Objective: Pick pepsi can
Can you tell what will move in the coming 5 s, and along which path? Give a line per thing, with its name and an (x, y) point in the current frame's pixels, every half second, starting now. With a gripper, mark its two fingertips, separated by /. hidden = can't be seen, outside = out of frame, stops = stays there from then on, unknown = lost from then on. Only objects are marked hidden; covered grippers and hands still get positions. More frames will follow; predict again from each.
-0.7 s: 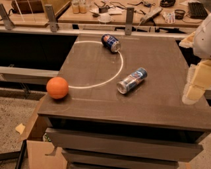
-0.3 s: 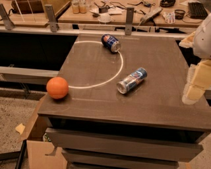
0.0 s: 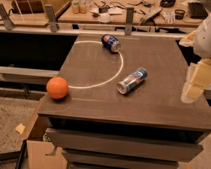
robot gripper with yellow fingers: (186, 100)/(186, 92) (175, 87)/(177, 80) (162, 76)/(165, 69) (147, 67)/(151, 61) (140, 63)/(145, 58) (133, 63)/(138, 58) (125, 61)/(130, 56) (117, 59)/(122, 54) (112, 57)/(117, 52) (107, 55)/(113, 50) (105, 53)/(113, 47)

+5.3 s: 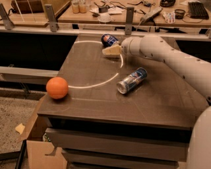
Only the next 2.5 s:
blue pepsi can: (111, 43) (112, 42) (115, 40) (121, 36) (128, 27) (132, 20)
robot gripper with yellow fingers: (104, 52)/(114, 44) (106, 47)/(118, 40) (111, 42)/(120, 36) (118, 37)/(125, 32) (127, 28)/(133, 22) (132, 22)/(138, 15)

